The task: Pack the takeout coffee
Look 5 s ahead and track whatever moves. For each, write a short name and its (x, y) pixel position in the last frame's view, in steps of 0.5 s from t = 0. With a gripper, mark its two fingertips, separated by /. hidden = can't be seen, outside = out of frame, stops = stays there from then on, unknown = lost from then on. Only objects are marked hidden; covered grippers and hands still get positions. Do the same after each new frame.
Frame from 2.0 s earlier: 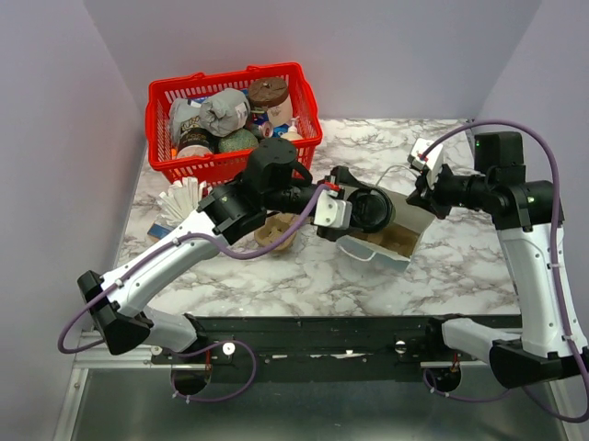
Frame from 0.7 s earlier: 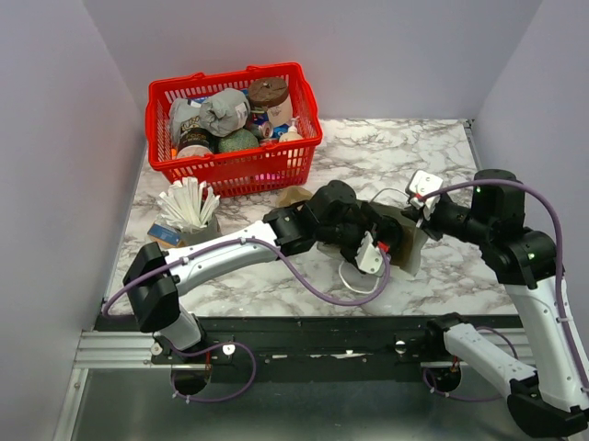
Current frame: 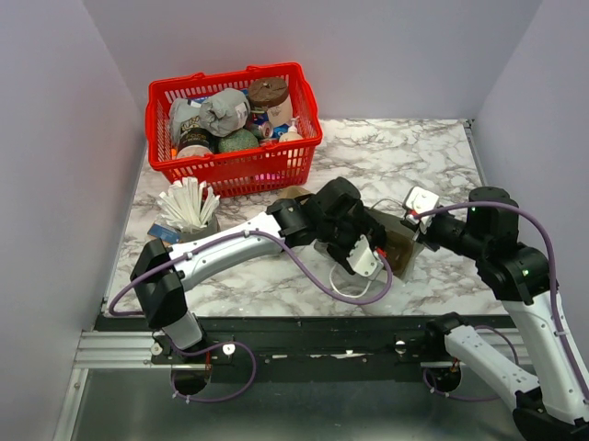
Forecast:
robot's left gripper: (376, 229)/(360, 253) (373, 231)/(355, 253) (372, 218)/(360, 243) (367, 213)/(359, 240) (363, 213)/(357, 240) (364, 213)/(358, 241) (358, 217)/(349, 244) (368, 213)/(355, 239) (366, 217)/(348, 240) (362, 223)/(341, 242) (361, 223)/(341, 242)
robot's right gripper: (402, 219)/(402, 219) (396, 222)/(396, 222) (396, 226)/(396, 226) (393, 222)/(393, 222) (394, 221)/(394, 221) (393, 221)/(393, 221) (392, 224)/(392, 224) (390, 225)/(390, 225) stops

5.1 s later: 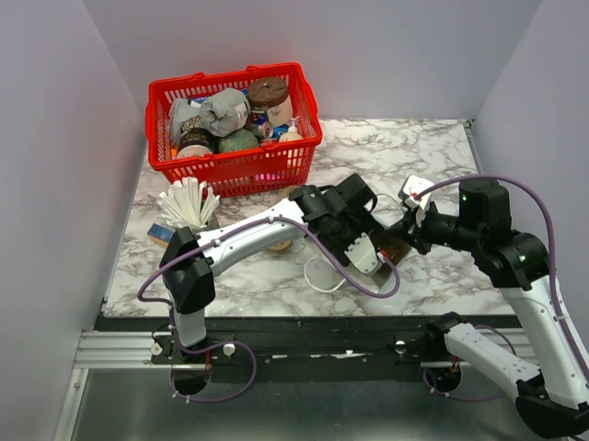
light blue paper bag: (366, 246) (372, 242) (375, 238) (377, 236) (380, 234) (381, 231) (380, 232) (378, 231) (376, 230) (374, 224) (377, 213)
robot's left gripper: (362, 223)/(342, 242) (366, 220)/(349, 240) (374, 213)/(357, 233) (372, 207)/(359, 229) (371, 203)/(363, 227) (370, 201)/(364, 225) (368, 204)/(361, 234) (365, 207)/(358, 237) (361, 209)/(356, 240) (370, 198)/(368, 231) (376, 183)/(379, 218)
robot's right gripper: (388, 230)/(388, 230) (389, 228)/(389, 228) (394, 224)/(394, 224) (395, 221)/(395, 221) (400, 215)/(400, 215) (401, 211)/(401, 211) (400, 210)/(400, 210) (398, 210)/(398, 210) (397, 204)/(397, 204) (400, 205)/(400, 205) (404, 198)/(404, 198)

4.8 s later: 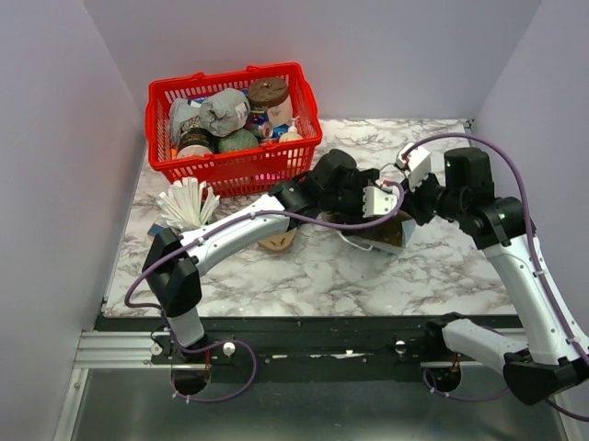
light blue paper bag: (373, 216) (383, 208) (394, 198) stops
white wrapped straw: (200, 208) (200, 208) hidden (200, 208) (200, 208) (200, 208) (200, 208) (202, 198) (258, 128) (353, 126) (382, 173)
robot's left gripper: (374, 193)/(373, 227) (373, 168)/(381, 204) (322, 122)/(343, 155) (233, 141)/(260, 168) (207, 171)/(231, 186) (200, 178)/(216, 186) (208, 188)/(215, 191) (210, 172)/(210, 172) (234, 107)/(234, 107) (347, 105)/(347, 105) (387, 144)/(393, 161)
robot's right gripper: (401, 204)/(401, 204) (408, 189)/(408, 189) (407, 177)/(432, 160) (414, 150)/(444, 129) (392, 164)/(414, 140) (391, 169)/(412, 146) (390, 169)/(412, 146) (390, 168)/(412, 145) (404, 144)/(433, 125) (443, 111)/(486, 102) (451, 109)/(495, 101)

